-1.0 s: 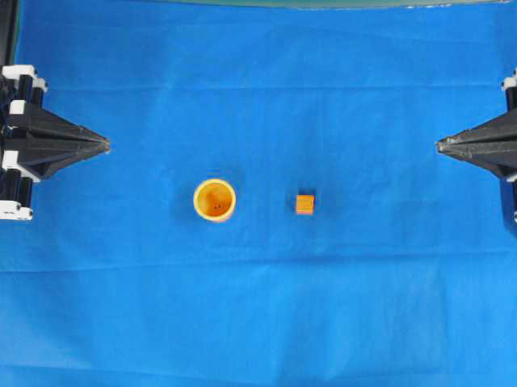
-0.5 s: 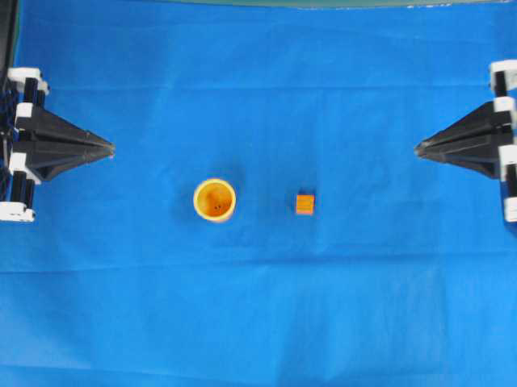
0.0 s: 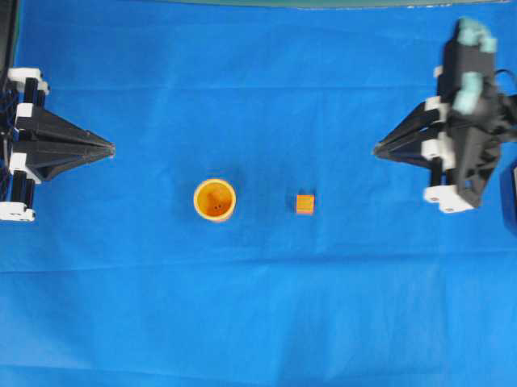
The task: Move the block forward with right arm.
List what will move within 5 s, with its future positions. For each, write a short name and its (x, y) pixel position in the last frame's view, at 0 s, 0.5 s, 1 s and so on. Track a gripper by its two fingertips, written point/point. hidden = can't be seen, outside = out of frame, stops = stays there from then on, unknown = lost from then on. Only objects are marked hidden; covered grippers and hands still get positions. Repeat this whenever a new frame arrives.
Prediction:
small orange block: (305, 204) (305, 204) (305, 204) (305, 204) (305, 204) (305, 204) (306, 204) (312, 200) (328, 196) (329, 226) (334, 272)
robot's right gripper: (358, 165)/(360, 147) (318, 191)/(325, 141) (301, 208)/(303, 158) (289, 223)/(289, 175) (284, 236)/(283, 188) (281, 238)/(280, 191) (287, 234)/(286, 197) (294, 226)/(293, 189) (308, 219)/(307, 177) (311, 259)/(304, 213) (316, 317)/(307, 268)

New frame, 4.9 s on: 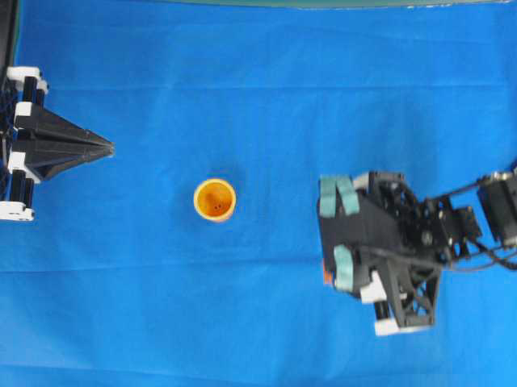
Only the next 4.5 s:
small orange block: (334, 272) hidden hidden hidden hidden (322, 385) (319, 385) stops
robot's right gripper: (317, 304)/(309, 256) (305, 370)/(293, 319) outside/(303, 362) outside/(306, 369) outside/(306, 369) outside/(302, 372) outside/(296, 377) stops

